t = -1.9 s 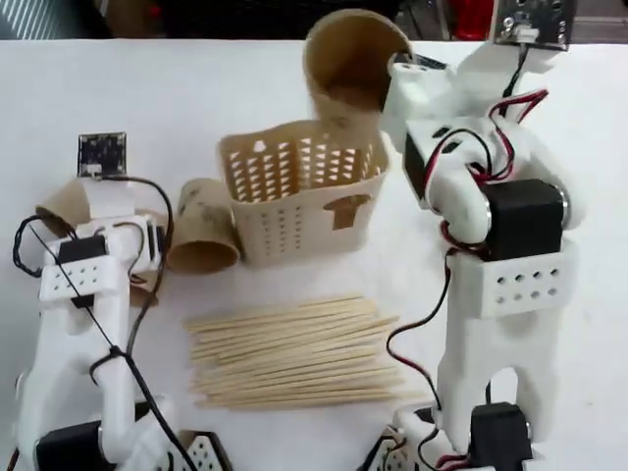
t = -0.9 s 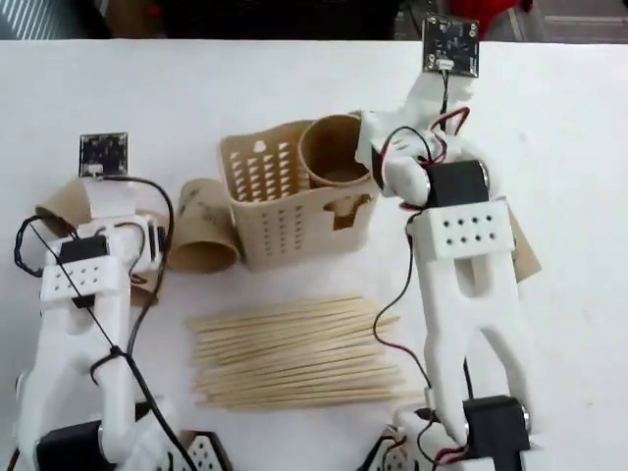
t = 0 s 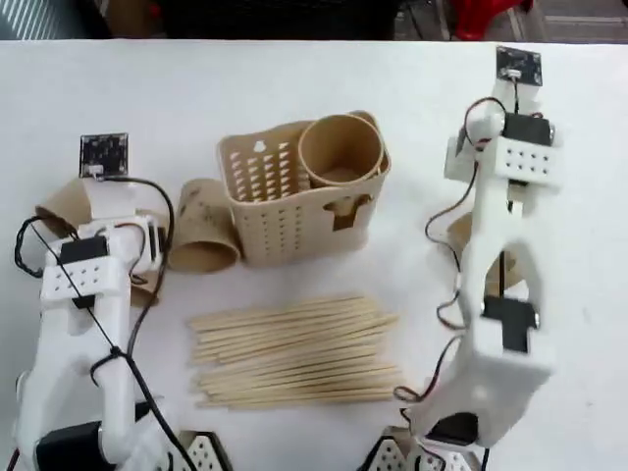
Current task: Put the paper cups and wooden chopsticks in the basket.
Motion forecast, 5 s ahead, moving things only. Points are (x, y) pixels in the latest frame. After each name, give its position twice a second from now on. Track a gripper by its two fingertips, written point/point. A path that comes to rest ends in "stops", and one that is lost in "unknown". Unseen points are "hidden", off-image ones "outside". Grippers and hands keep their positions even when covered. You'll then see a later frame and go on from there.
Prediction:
brown paper cup: (493, 245) (488, 245) (482, 242) (460, 185) (438, 129) (353, 101) (328, 84) (345, 78) (355, 79) (355, 92) (352, 110)
right gripper: (460, 186)/(496, 186) (466, 201)/(495, 204) (471, 211)/(493, 217) (464, 166)/(482, 170) (457, 121)/(471, 124) (379, 96)/(392, 95) (357, 81)/(369, 83) (370, 78)/(383, 80) (374, 90)/(386, 92) (373, 103)/(386, 105) (371, 116)/(385, 116)

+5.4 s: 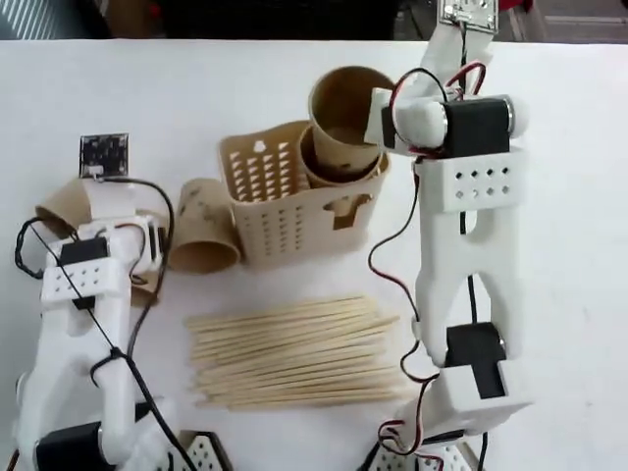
brown paper cup: (349, 123) (340, 150) (339, 156) stops
brown paper cup: (85, 206) (85, 206) (85, 206) (85, 204) (85, 205) (84, 202) (83, 197) (75, 158) (62, 96) (108, 60) (332, 113)
left gripper: (110, 241)/(122, 241) (110, 241)/(122, 241) (110, 241)/(122, 241) (82, 223)/(99, 225) (38, 236)/(66, 234) (33, 240)/(63, 237) (53, 223)/(77, 223) (54, 187)/(74, 188) (44, 139)/(60, 139) (86, 108)/(99, 110) (286, 138)/(296, 148)
right gripper: (370, 125)/(384, 125) (377, 170)/(397, 165) (397, 221)/(428, 212) (398, 298)/(413, 289) (399, 316)/(410, 309) (399, 317)/(410, 311) (399, 317)/(410, 311) (400, 315)/(410, 309) (400, 312)/(411, 306) stops

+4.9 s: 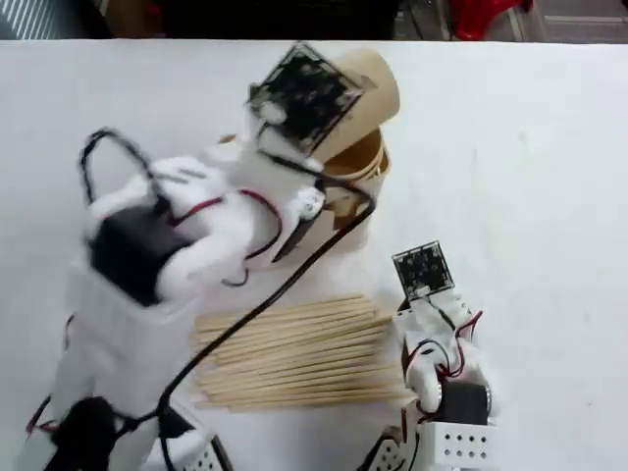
brown paper cup: (336, 111) (316, 120) (296, 136) (276, 138) (267, 136) (267, 136) (267, 136) (267, 136) (262, 134) (259, 127) (304, 136)
left gripper: (286, 137)/(296, 147) (285, 139)/(296, 149) (264, 140)/(298, 160) (246, 137)/(298, 163) (228, 147)/(284, 175) (215, 161)/(262, 197) (232, 150)/(261, 194) (225, 129)/(258, 178) (222, 113)/(245, 161) (220, 110)/(231, 130) (262, 116)/(271, 130)

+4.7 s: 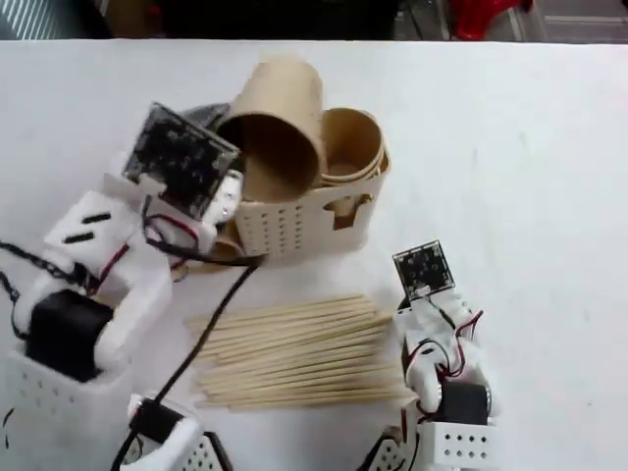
brown paper cup: (274, 129) (324, 140) (353, 144) (356, 137) (351, 139) (345, 148) (341, 152) stops
left gripper: (230, 108)/(237, 128) (283, 121)/(294, 132) (314, 127)/(326, 134) (317, 118)/(329, 124) (312, 119)/(325, 127) (309, 134)/(323, 141) (300, 138)/(321, 150) (293, 142)/(322, 157) (279, 141)/(312, 156) (181, 134)/(220, 145) (77, 206)/(122, 243)

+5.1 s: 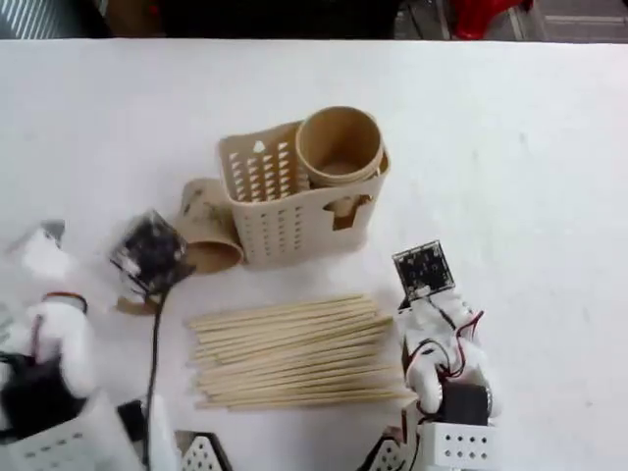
brown paper cup: (135, 266) (135, 266) (133, 256) (137, 256) (138, 260) (137, 262) (138, 262) (141, 262) (138, 258) (135, 255) (128, 251)
left gripper: (61, 224)/(106, 267) (94, 292)/(128, 309) (102, 270)/(128, 297) (115, 266)/(132, 295) (115, 268)/(130, 294) (110, 273)/(127, 291) (97, 275)/(124, 291) (94, 261)/(126, 292) (102, 247)/(131, 281) (111, 234)/(135, 270) (106, 230)/(127, 261)

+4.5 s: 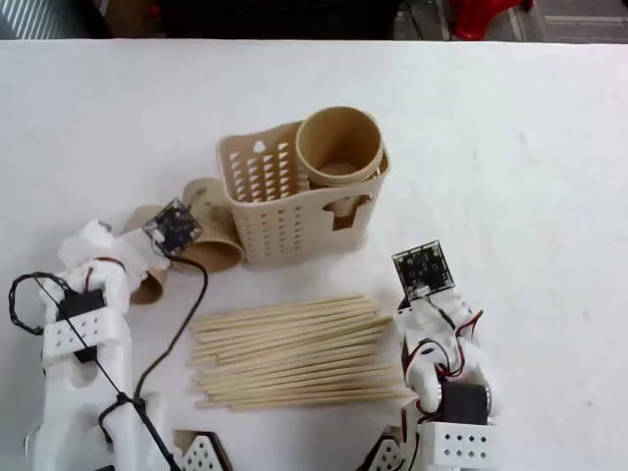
brown paper cup: (135, 255) (128, 251) (120, 247) (208, 208) (296, 169) (330, 164) (332, 164) (322, 158) (336, 129) (338, 140) (338, 142)
left gripper: (111, 234)/(135, 270) (106, 230)/(127, 261) (101, 227)/(119, 253) (176, 185)/(190, 212) (250, 144)/(261, 171) (288, 147)/(301, 167) (294, 150)/(309, 168) (285, 143)/(299, 161) (296, 120)/(312, 132) (299, 139)/(319, 152) (217, 146)/(254, 165)

